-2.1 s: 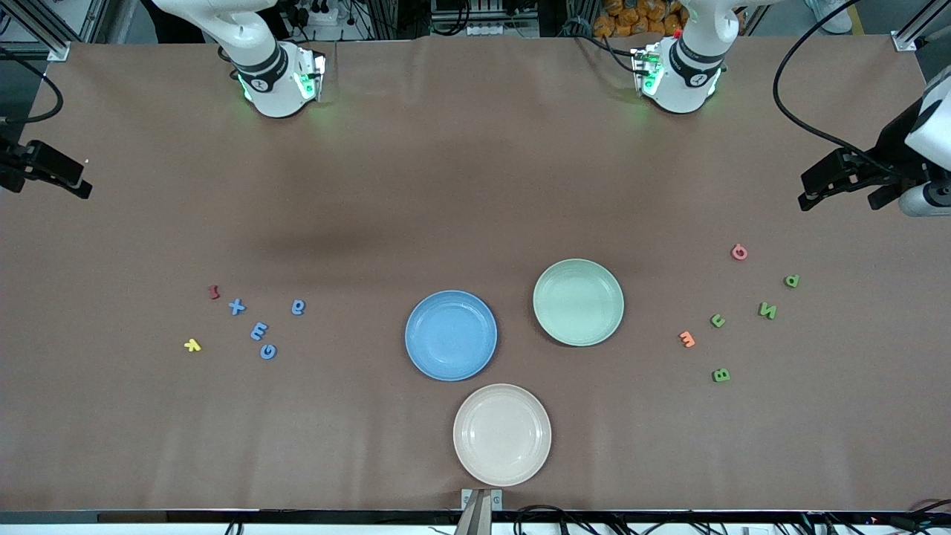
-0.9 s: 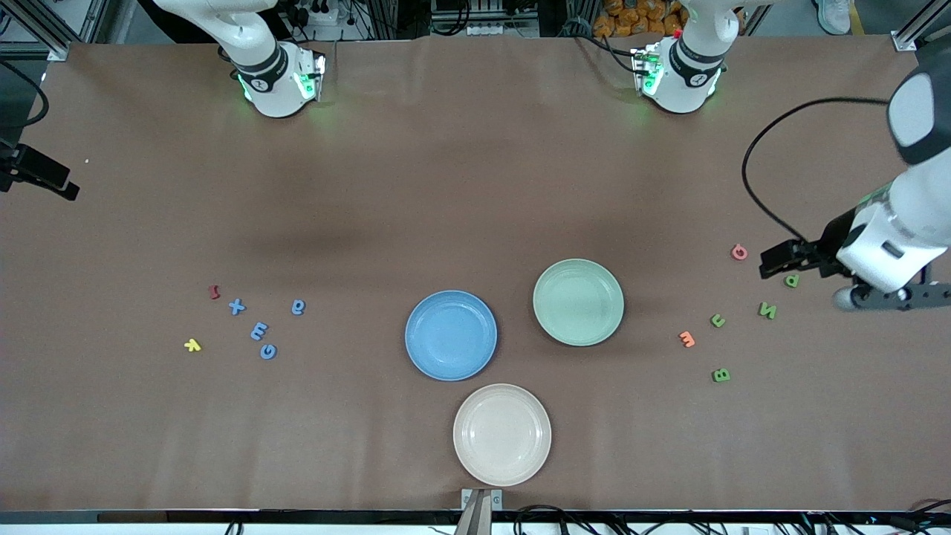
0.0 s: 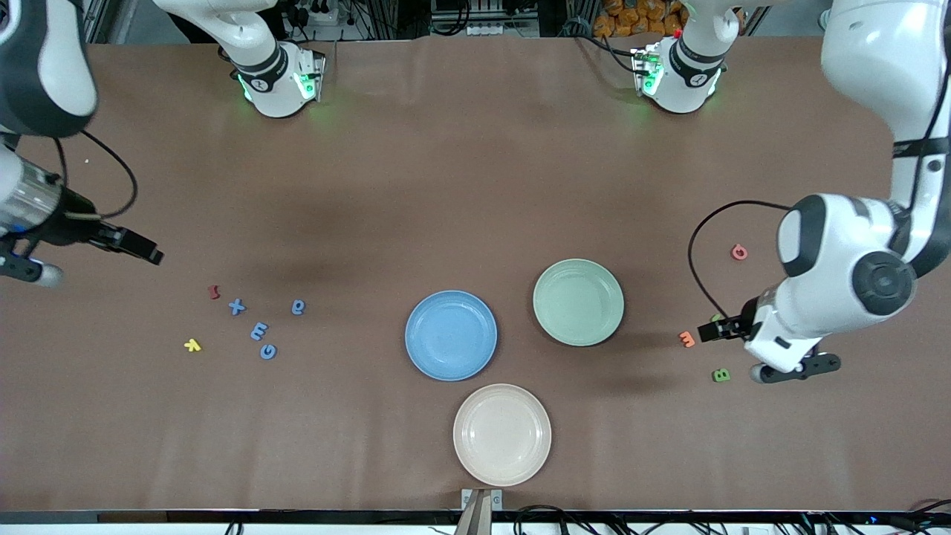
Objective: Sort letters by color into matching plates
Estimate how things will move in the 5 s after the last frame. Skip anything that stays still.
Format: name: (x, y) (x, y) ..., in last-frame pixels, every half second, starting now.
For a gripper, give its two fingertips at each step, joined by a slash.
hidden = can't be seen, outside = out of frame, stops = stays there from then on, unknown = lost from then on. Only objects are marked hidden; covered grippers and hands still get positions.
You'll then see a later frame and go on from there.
blue lowercase letter g: (299, 308) (299, 308) (299, 308) (299, 308) (299, 308) (299, 308) (309, 309) (319, 310) (330, 311) (380, 314) (432, 318)
robot's left gripper: (706, 336)/(751, 327) (682, 348)/(722, 340) (701, 350)/(741, 343) (705, 367)/(743, 363) (705, 372)/(743, 370) (704, 376)/(740, 376) (708, 380)/(736, 381) stops
robot's right gripper: (115, 247)/(159, 259) (194, 274)/(226, 297) (251, 292)/(288, 306) (260, 296)/(297, 304) (273, 302)/(309, 309) (281, 304)/(312, 309) (290, 307)/(300, 309) (287, 305)/(298, 307) (326, 313)/(337, 315) (383, 315)/(394, 317) (429, 320)/(440, 321)

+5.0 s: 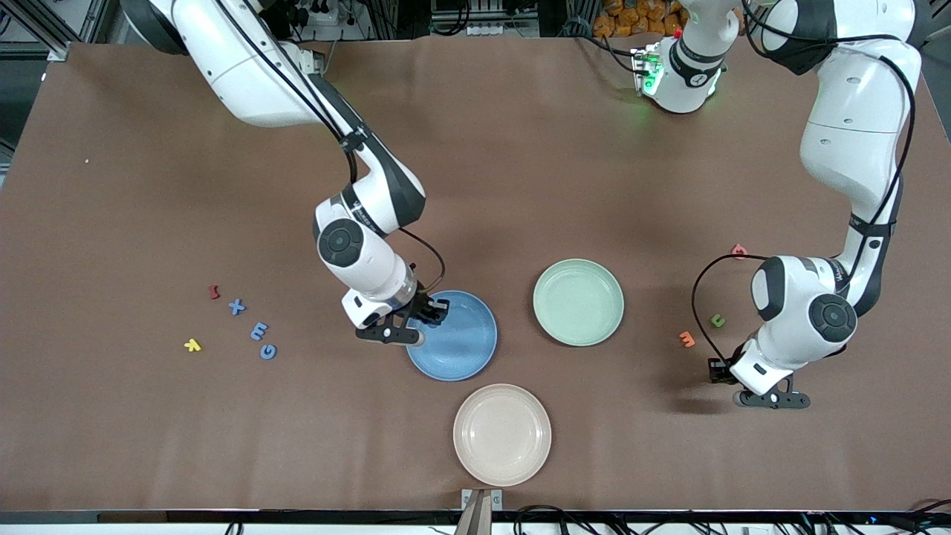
blue lowercase letter g: (432, 318) (450, 336) stops
blue letter E: (259, 331) (259, 331) (259, 331) (259, 331) (259, 331) (259, 331) (259, 331) (259, 331) (259, 331) (262, 333) (290, 334)
robot's left gripper: (715, 379)/(731, 380) (715, 379)/(730, 380) (706, 373)/(721, 374) (674, 369)/(690, 371) (614, 346)/(630, 350) (559, 316)/(575, 317) (549, 297)/(568, 296) (554, 297)/(595, 293) (614, 305)/(657, 301) (663, 300)/(706, 306) (679, 297)/(719, 309)
robot's right gripper: (429, 320)/(440, 321) (427, 324)/(453, 325) (375, 336)/(415, 339) (279, 344)/(321, 343) (222, 332)/(261, 341) (219, 330)/(255, 341) (233, 325)/(268, 335) (240, 326)/(274, 335) (254, 331)/(265, 333) (254, 331)/(264, 333) (286, 336)/(296, 339)

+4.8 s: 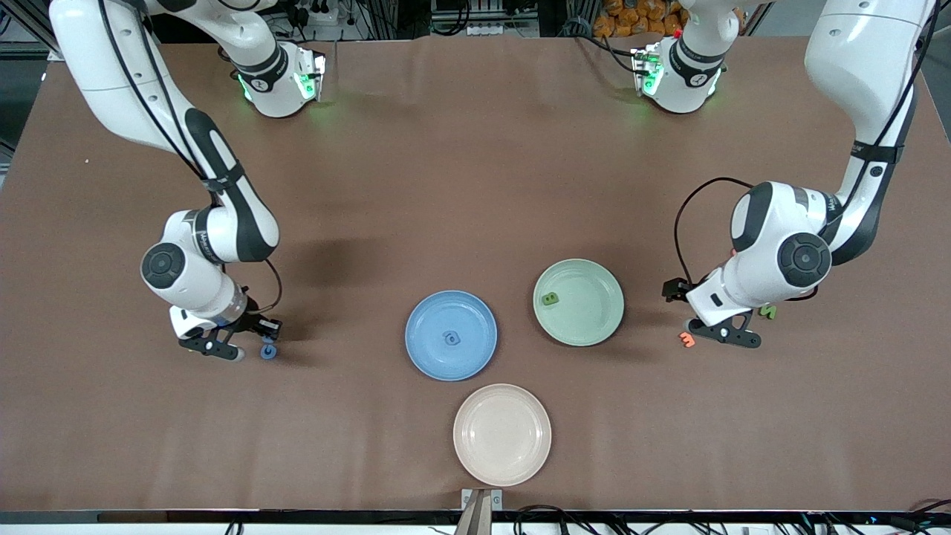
blue letter E: (267, 336) (330, 330) (393, 323) (449, 318) (464, 318) stops
robot's left gripper: (670, 298)/(711, 308) (697, 297)/(736, 313) (700, 291)/(736, 311) (711, 299)/(745, 323) (707, 308)/(737, 330) (707, 312)/(729, 329) (709, 314)/(726, 327) (714, 318)/(723, 325) (688, 320)/(698, 326) (627, 307)/(638, 311) (573, 291)/(584, 294)
robot's right gripper: (266, 333)/(276, 336) (336, 332)/(347, 335) (395, 328)/(405, 331) (438, 322)/(452, 324) (416, 329)/(455, 327) (342, 337)/(381, 324) (269, 335)/(307, 316) (220, 328)/(257, 306) (207, 321)/(242, 298) (216, 315)/(250, 293) (218, 315)/(252, 293)

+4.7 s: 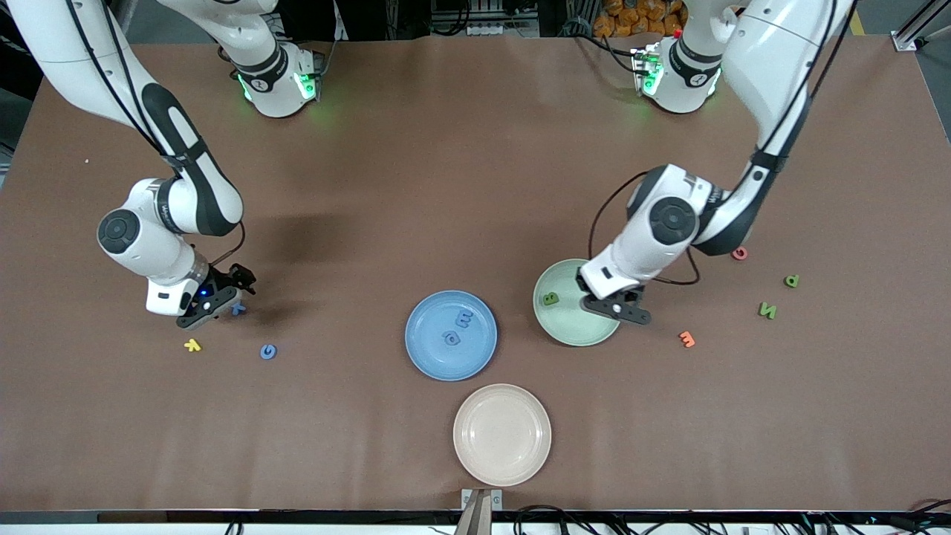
blue letter X: (236, 306) (236, 306) (236, 306) (236, 306) (236, 306) (238, 309) (272, 317) (337, 320) (411, 321) (438, 326) (440, 327)
robot's left gripper: (589, 296)/(600, 299) (572, 292)/(585, 295) (584, 302)/(623, 311) (643, 312)/(686, 321) (694, 317)/(738, 330) (729, 311)/(771, 328) (754, 304)/(795, 324) (765, 297)/(805, 318) (774, 293)/(814, 314) (767, 292)/(805, 313) (764, 294)/(801, 317)
robot's right gripper: (217, 314)/(251, 292) (218, 316)/(252, 294) (218, 316)/(252, 295) (222, 316)/(253, 297) (231, 315)/(243, 307) (230, 316)/(242, 308) (262, 321)/(276, 318) (329, 324)/(343, 323) (409, 325)/(423, 325) (422, 325)/(445, 326) (392, 338)/(431, 338)

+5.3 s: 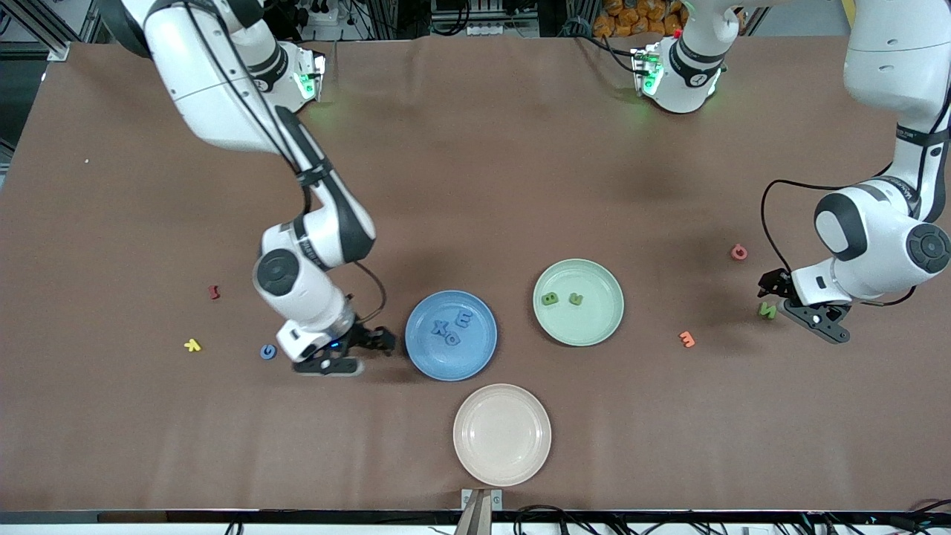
round blue letter G: (267, 352) hidden hidden (267, 352) (267, 352) (267, 352) (297, 349) (326, 345) (356, 342) (413, 326) (446, 321)
green letter N: (767, 311) (767, 311) (767, 311) (767, 311) (767, 311) (767, 311) hidden hidden hidden hidden (587, 309)
robot's left gripper: (761, 295)/(798, 317) (754, 299)/(790, 319) (752, 302)/(787, 321) (752, 305)/(782, 320) (754, 306)/(778, 319) (759, 309)/(773, 317) (760, 312)/(772, 320) (727, 321)/(740, 327) (672, 319)/(685, 324) (600, 308)/(613, 312) (583, 307)/(599, 312)
robot's right gripper: (344, 354)/(384, 354) (257, 366)/(296, 370) (239, 357)/(278, 357) (242, 353)/(280, 354) (251, 353)/(277, 353) (256, 354)/(271, 354) (255, 353)/(269, 353) (277, 355)/(292, 356) (352, 345)/(367, 345) (404, 328)/(419, 326) (437, 327)/(453, 325)

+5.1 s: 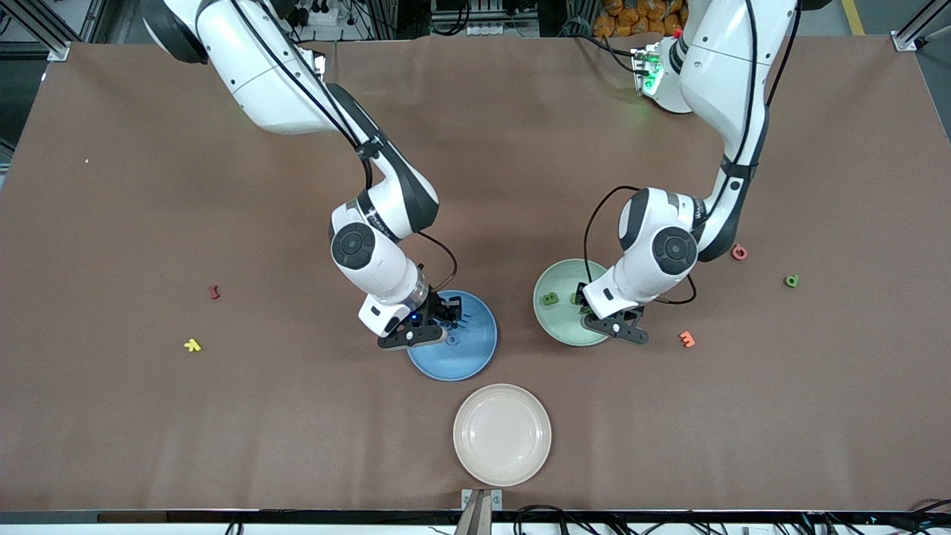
robot's left gripper: (583, 308)/(603, 314) (622, 303)/(662, 315) (722, 292)/(760, 313) (756, 274)/(789, 298) (764, 270)/(796, 295) (774, 271)/(809, 292) (777, 274)/(813, 294) (776, 273)/(811, 293) (778, 275)/(804, 290) (783, 280)/(796, 287) (779, 284)/(791, 291)
robot's right gripper: (437, 328)/(455, 324) (406, 343)/(445, 333) (310, 372)/(350, 362) (206, 378)/(248, 371) (115, 336)/(164, 331) (36, 259)/(95, 256) outside/(45, 209) (3, 207)/(63, 213) outside/(58, 222) stops

